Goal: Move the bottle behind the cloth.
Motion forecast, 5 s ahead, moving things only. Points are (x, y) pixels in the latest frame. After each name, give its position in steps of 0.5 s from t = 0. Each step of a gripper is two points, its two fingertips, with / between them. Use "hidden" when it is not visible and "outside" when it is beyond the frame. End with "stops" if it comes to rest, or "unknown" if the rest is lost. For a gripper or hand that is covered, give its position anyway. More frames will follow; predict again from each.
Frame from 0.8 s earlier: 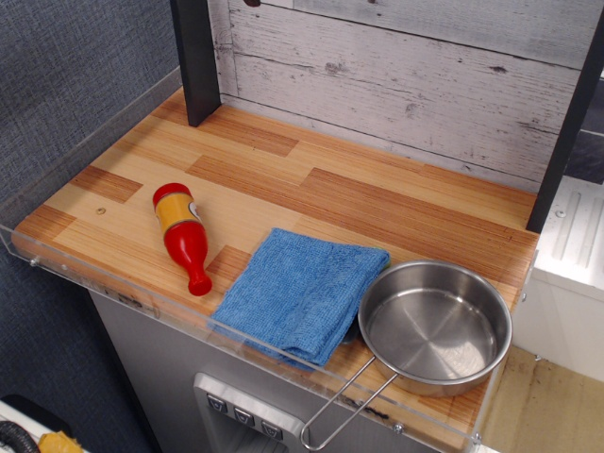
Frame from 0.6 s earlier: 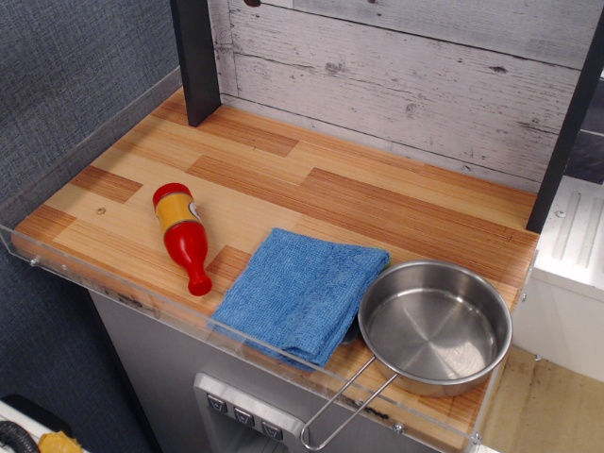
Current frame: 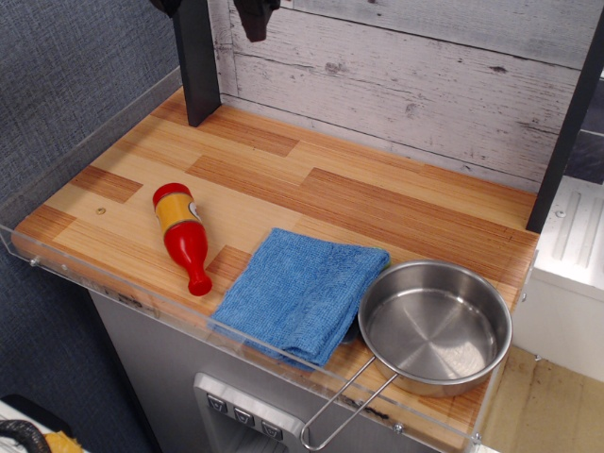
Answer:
red bottle with yellow label: (183, 234) (183, 234) (183, 234) (183, 234) (183, 234) (175, 224) (168, 219) (160, 214) (154, 188) (177, 128) (283, 114)
black robot gripper: (171, 16)/(257, 41) (128, 56)/(219, 62) (105, 98)/(191, 90) (93, 157)/(175, 146) (103, 215)/(179, 205) (124, 221)/(193, 214) (126, 225)/(189, 220) (127, 229)/(185, 226) (126, 209)/(181, 207) (149, 148)/(205, 147) (255, 129)/(310, 133)

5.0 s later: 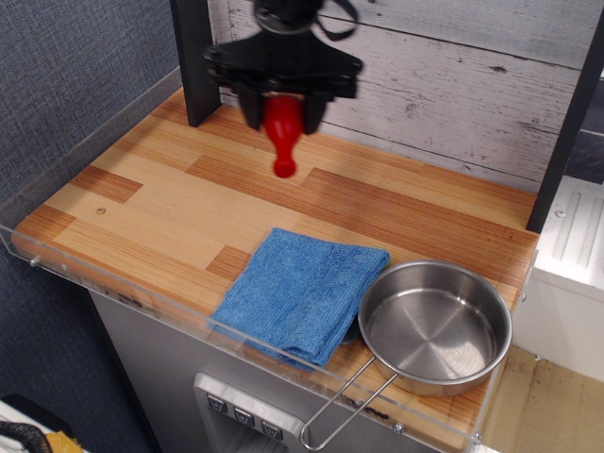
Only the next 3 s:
red bottle with yellow label: (283, 114) (332, 161) (345, 181) (358, 202) (359, 205) (357, 203) (355, 202)
black robot gripper: (255, 129)/(310, 133) (304, 174)/(356, 183) (317, 193)/(369, 208) (330, 211)/(383, 232) (321, 178)/(380, 198) (306, 131)/(371, 148) (292, 84)/(363, 99)

